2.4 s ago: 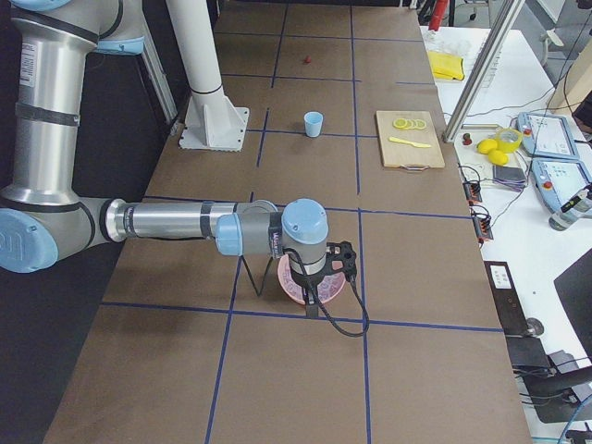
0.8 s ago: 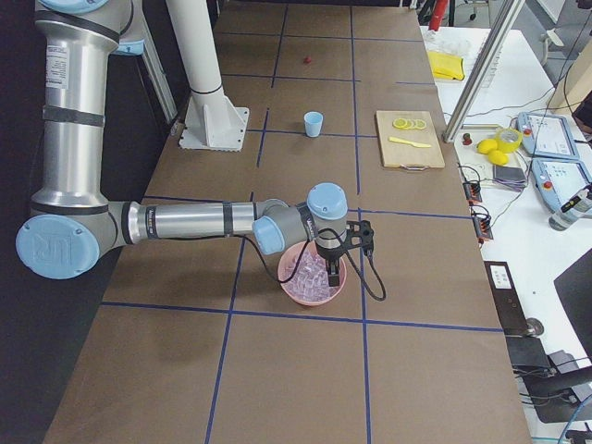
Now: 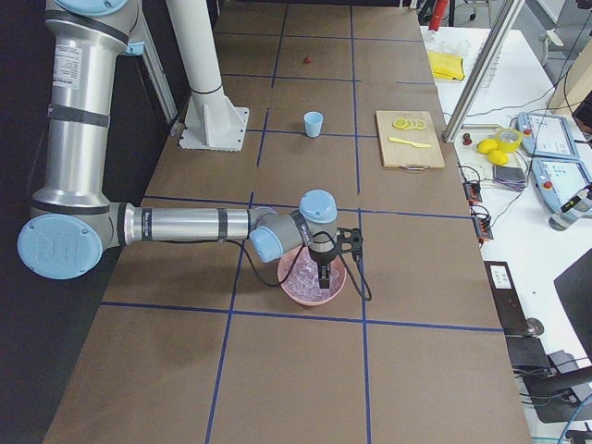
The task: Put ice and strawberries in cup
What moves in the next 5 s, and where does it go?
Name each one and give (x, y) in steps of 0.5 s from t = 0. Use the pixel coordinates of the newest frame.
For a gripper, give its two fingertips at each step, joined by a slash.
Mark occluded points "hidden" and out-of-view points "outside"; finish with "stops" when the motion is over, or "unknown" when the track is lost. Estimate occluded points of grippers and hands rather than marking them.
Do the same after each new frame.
clear ice cube: (317, 291) (317, 291) (317, 291) (319, 286) (323, 276) (327, 265) (349, 218) (342, 179) (330, 141) (315, 120) hidden
robot's right gripper: (326, 261)/(326, 285) (321, 265)/(322, 287) (320, 270)/(320, 290) (317, 274)/(317, 291) (317, 277)/(317, 286) (326, 257)/(326, 266) (345, 212)/(346, 221) (349, 167)/(351, 175) (329, 134)/(330, 140) (313, 113)/(313, 118) (313, 110)/(312, 115)

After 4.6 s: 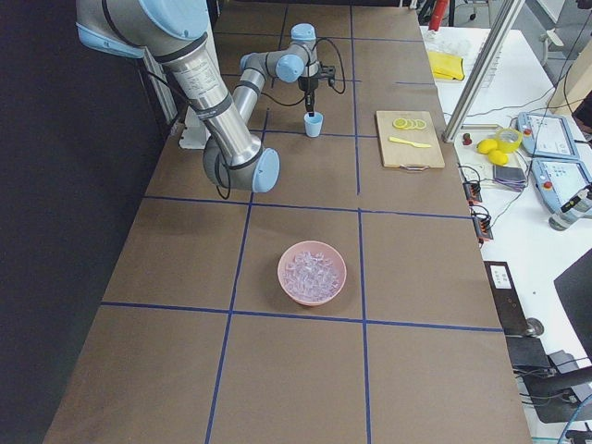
robot's right gripper: (312, 111)/(312, 116) (313, 110)/(313, 115) (314, 110)/(314, 115) (314, 107)/(313, 116) (320, 102)/(320, 116) (339, 124)/(343, 140) (350, 176)/(361, 195) (337, 219)/(354, 240) (324, 238)/(343, 258) (312, 244)/(333, 263) (304, 251)/(323, 268)

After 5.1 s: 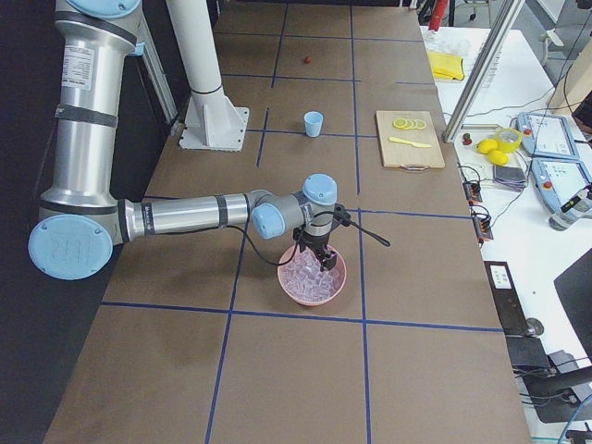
clear ice cube: (312, 269) (312, 269) (312, 269) (320, 260) (332, 247) (339, 228) (333, 185) (327, 143) (321, 107) (315, 111) (312, 113)
robot's right gripper: (303, 251)/(323, 269) (301, 258)/(319, 274) (304, 264)/(314, 272) (307, 262)/(312, 267) (315, 254)/(319, 259) (338, 225)/(341, 230) (346, 174)/(348, 179) (333, 127)/(334, 131) (319, 106)/(319, 109) (313, 111)/(312, 114) (312, 107)/(312, 116)

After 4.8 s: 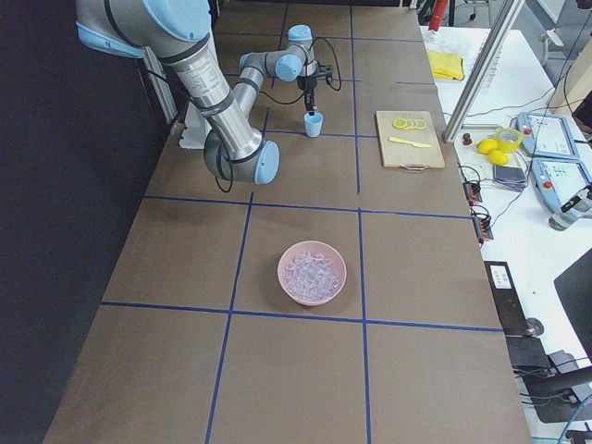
robot's right gripper: (312, 110)/(312, 115) (312, 103)/(312, 116) (319, 102)/(318, 116) (328, 109)/(328, 124) (333, 137)/(338, 154) (328, 188)/(338, 209) (313, 234)/(322, 259) (316, 252)/(320, 278) (306, 261)/(310, 285) (303, 264)/(306, 286) (303, 271)/(304, 280)

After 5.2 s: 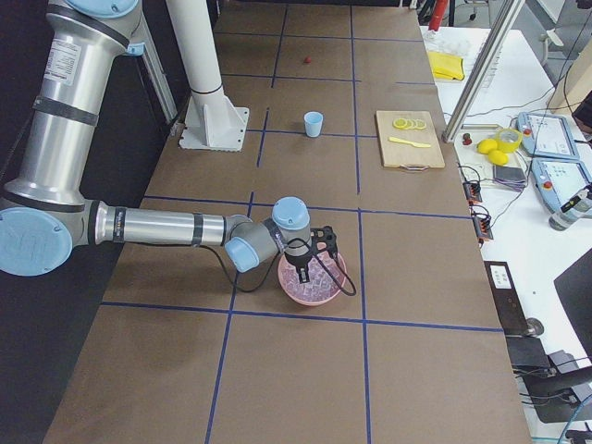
clear ice cube: (304, 282) (316, 242) (324, 201) (323, 160) (322, 118) (321, 108) (319, 107) hidden hidden hidden hidden
robot's right gripper: (303, 269)/(305, 278) (308, 242)/(310, 251) (331, 192)/(333, 201) (338, 142)/(339, 149) (326, 110)/(326, 115) (321, 97)/(320, 102) (320, 104)/(320, 109) (318, 105)/(317, 114) (320, 99)/(319, 112) (339, 106)/(339, 120) (354, 138)/(361, 156)

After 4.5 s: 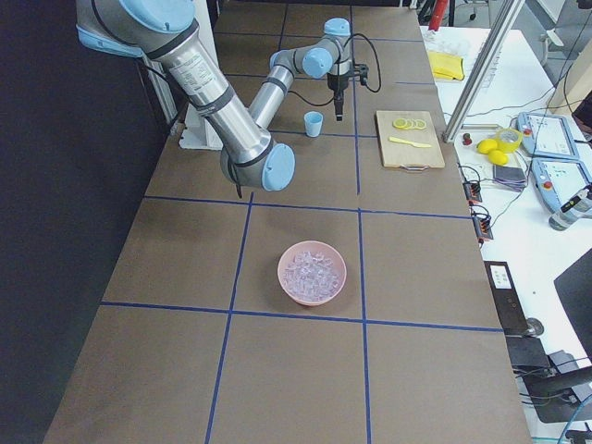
robot's left gripper: outside outside outside outside (333, 5)/(328, 12) (324, 27)/(321, 35) (316, 46)/(313, 54) (313, 53)/(311, 62) (311, 55)/(308, 63) (310, 59)/(309, 61) (309, 55)/(308, 58)
robot's right gripper: (338, 106)/(339, 120) (354, 137)/(360, 155) (356, 201)/(369, 225) (327, 273)/(337, 304) (310, 299)/(316, 334) stops

